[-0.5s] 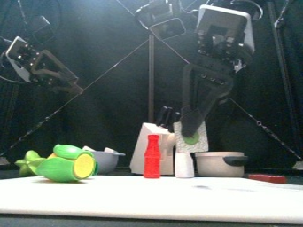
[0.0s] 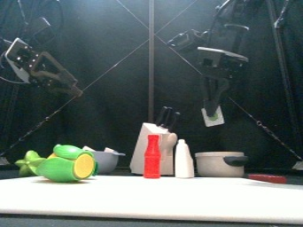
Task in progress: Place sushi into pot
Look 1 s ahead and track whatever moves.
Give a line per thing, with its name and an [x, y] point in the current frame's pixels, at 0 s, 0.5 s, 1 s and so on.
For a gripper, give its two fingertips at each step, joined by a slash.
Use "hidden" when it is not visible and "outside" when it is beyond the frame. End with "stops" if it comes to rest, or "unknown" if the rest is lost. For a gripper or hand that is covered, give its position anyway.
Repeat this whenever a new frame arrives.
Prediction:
white sushi piece with green center: [213, 116] [222, 138] [223, 155]
right gripper: [210, 117]/[214, 114] [219, 138]/[222, 136] [221, 154]/[224, 153]

